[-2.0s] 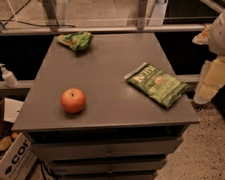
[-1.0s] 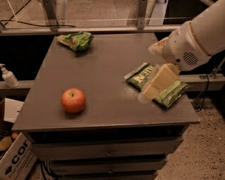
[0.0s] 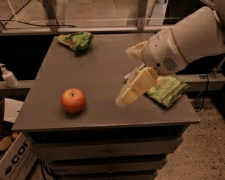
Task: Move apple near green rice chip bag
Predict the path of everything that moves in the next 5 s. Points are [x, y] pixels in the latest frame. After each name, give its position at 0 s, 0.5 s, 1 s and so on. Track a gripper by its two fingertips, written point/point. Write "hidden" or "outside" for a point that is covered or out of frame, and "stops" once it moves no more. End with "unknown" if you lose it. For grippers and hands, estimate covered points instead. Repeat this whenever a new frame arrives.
red apple: [73, 101] [73, 101] [73, 101] [73, 101] [73, 101] [73, 101] [73, 99] [73, 97] [73, 96] [74, 89] [75, 77]
robot gripper with yellow fingers: [120, 104]/[127, 51] [112, 116]/[118, 60] [102, 126]/[110, 70] [93, 125]/[104, 75] [85, 124]/[99, 77] [77, 121]/[96, 78] [72, 117]/[89, 80] [68, 112]/[82, 82] [64, 107]/[75, 85] [65, 101]/[76, 78] [66, 89]/[77, 67]

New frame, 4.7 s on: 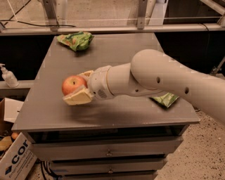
red apple: [74, 87] [76, 72] [78, 54] [78, 47] [81, 45] [84, 46] [85, 47] [86, 49] [88, 49] stops
robot gripper with yellow fingers: [65, 99]/[76, 76] [67, 83]/[78, 62] [71, 64]/[80, 46] [71, 55]/[79, 39] [73, 52]/[81, 37] [76, 53]/[85, 38] [77, 54]/[85, 39] [77, 57]/[87, 39] [75, 63]/[91, 36] [74, 61]/[91, 35] [81, 54]/[98, 28]

